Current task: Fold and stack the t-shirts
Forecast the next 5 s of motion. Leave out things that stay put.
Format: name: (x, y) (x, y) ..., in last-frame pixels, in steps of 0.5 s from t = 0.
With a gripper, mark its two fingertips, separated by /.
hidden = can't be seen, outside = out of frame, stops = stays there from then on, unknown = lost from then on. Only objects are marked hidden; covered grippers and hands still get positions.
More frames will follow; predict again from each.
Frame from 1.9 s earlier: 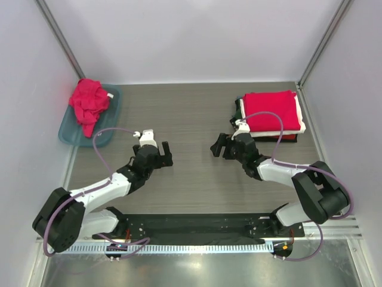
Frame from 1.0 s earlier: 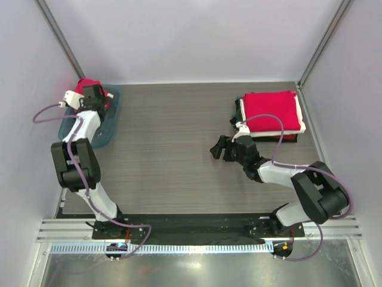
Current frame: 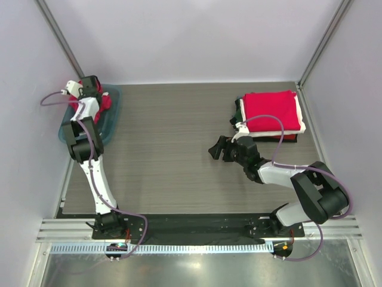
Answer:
red t-shirt: (90, 102) (98, 99) (116, 99) (148, 114) (178, 155) (178, 155) (178, 155) (178, 155) (178, 155) (175, 151) (180, 132)
stack of folded t-shirts: (269, 116) (269, 116) (269, 116) (269, 116) (269, 116) (272, 116) (286, 115) stops
robot's left gripper: (95, 101)/(95, 101) (92, 82)/(92, 82) (109, 73)/(109, 72) (144, 64)/(144, 64) (161, 142)/(161, 142) (166, 144)/(166, 143) (170, 145)/(170, 145) (165, 140)/(165, 140) (157, 146)/(158, 146) (148, 143)/(148, 143) (117, 120)/(117, 119)
robot's right gripper: (209, 150)/(223, 150) (210, 150)/(223, 151) (210, 151)/(223, 151) (217, 146)/(227, 147) (220, 131)/(227, 132) (234, 126)/(238, 127) (248, 126)/(256, 128) (218, 141)/(230, 140) (206, 156)/(218, 154) (210, 147)/(210, 147) (238, 106)/(238, 106)

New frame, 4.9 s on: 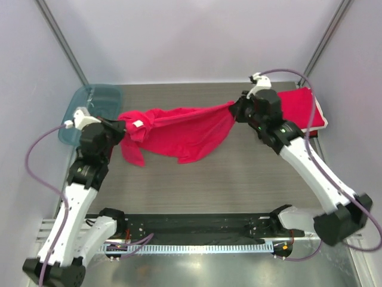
red t-shirt: (176, 130) (194, 139) (204, 141) (213, 142) (213, 142) (213, 142) (213, 142) (213, 142) (211, 141) stops
robot's left gripper: (123, 121)/(123, 121) (114, 129)/(114, 129) (128, 142)/(139, 125) (129, 141)/(141, 126) (139, 160)/(153, 147) (146, 170)/(157, 160) (149, 168)/(159, 160) (153, 169)/(160, 164) (153, 160)/(153, 160) (136, 152)/(145, 141) (134, 166)/(140, 160)
robot's right gripper: (231, 108)/(231, 108) (266, 102)/(266, 102) (236, 81)/(243, 82) (236, 100)/(253, 106) (254, 149)/(264, 154) (261, 157)/(268, 162) (262, 163)/(267, 168) (267, 163)/(267, 163) stops

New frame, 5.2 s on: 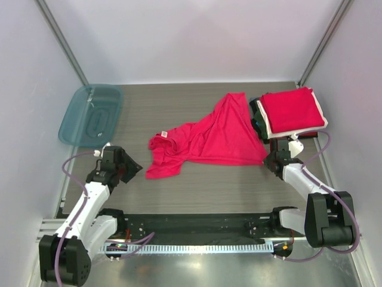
red t-shirt: (210, 140) (210, 140) (210, 140) (210, 140) (211, 130) (196, 102) (171, 135) (192, 140) (175, 61) (184, 89) (191, 110)
robot's left gripper: (135, 173)/(141, 167) (144, 181)/(149, 177) (144, 179)/(149, 174) (149, 173)/(149, 173) (148, 133)/(148, 133) (111, 71)/(111, 71) (40, 72)/(40, 72) (127, 48)/(127, 48) (110, 22)/(110, 22) (138, 88)/(138, 87) (149, 127)/(149, 127)
robot's right gripper: (268, 163)/(269, 163) (268, 163)/(268, 163) (268, 163)/(268, 163) (268, 163)/(268, 163) (266, 135)/(266, 135) (283, 79)/(283, 79) (334, 81)/(334, 81) (266, 65)/(266, 65) (263, 36)/(263, 36) (244, 101)/(244, 101) (248, 132)/(248, 132)

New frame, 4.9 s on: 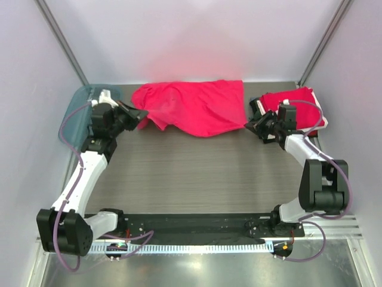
red t-shirt: (192, 106) (189, 121) (189, 129) (189, 132) (189, 131) (190, 127) (190, 123) (191, 122) stops
robot's left gripper: (147, 112)/(147, 112) (146, 152)/(146, 152) (146, 173)/(146, 173) (134, 173)/(134, 173) (133, 170)/(133, 170) (135, 144)/(135, 144) (138, 123)/(138, 123) (144, 111)/(144, 111) (146, 105)/(146, 105) (147, 103)/(148, 103) (146, 97)/(146, 97)
robot's right gripper: (246, 126)/(246, 126) (255, 148)/(255, 148) (257, 164)/(257, 164) (260, 169)/(260, 169) (260, 163)/(260, 163) (259, 147)/(259, 147) (258, 135)/(258, 135) (257, 134)/(257, 134) (256, 133)/(256, 133) (256, 129)/(256, 129) (255, 128)/(256, 128)

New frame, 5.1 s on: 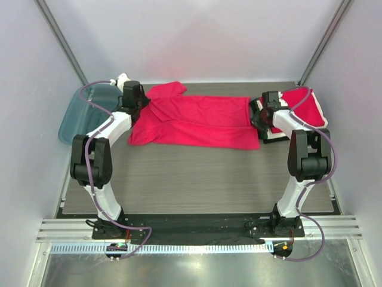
red t-shirt: (191, 119) (190, 118) (190, 118) (190, 118) (190, 118) (190, 118) (190, 118) (190, 118) (189, 119) (185, 110) (188, 139)
robot's left gripper: (145, 97)/(146, 97) (144, 98)/(145, 98) (139, 105)/(150, 96) (128, 127)/(136, 117) (130, 138)/(137, 128) (128, 142)/(135, 131) (132, 148)/(138, 138) (136, 146)/(140, 139) (131, 144)/(131, 144) (124, 114)/(124, 114) (123, 163)/(123, 163)
robot's right gripper: (255, 127)/(255, 127) (254, 119)/(254, 119) (247, 115)/(253, 120) (253, 139)/(258, 144) (254, 144)/(257, 150) (256, 145)/(256, 145) (256, 143)/(256, 143) (255, 145)/(255, 145) (256, 143)/(256, 143) (264, 107)/(264, 107) (260, 158)/(260, 158)

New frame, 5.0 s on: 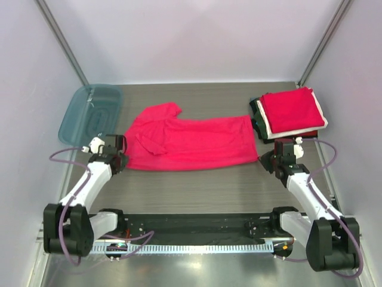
red t-shirt: (188, 142) (184, 152) (184, 152) (184, 152) (183, 151) (183, 145) (185, 149) (187, 157) stops
robot's left gripper: (123, 163)/(123, 163) (117, 176)/(118, 175) (117, 179)/(118, 178) (116, 179)/(117, 177) (116, 178)/(116, 177) (110, 128)/(110, 128) (117, 174)/(117, 174) (115, 176)/(116, 175) (115, 157)/(126, 144) (131, 119)/(144, 107) (141, 114)/(153, 105)
robot's right gripper: (260, 158)/(260, 158) (266, 167)/(268, 169) (260, 171)/(263, 176) (249, 181)/(254, 188) (251, 181)/(251, 181) (260, 123)/(260, 123) (259, 169)/(259, 169) (260, 173)/(266, 182) (262, 152)/(269, 158) (247, 125)/(260, 131) (246, 126)/(255, 129)

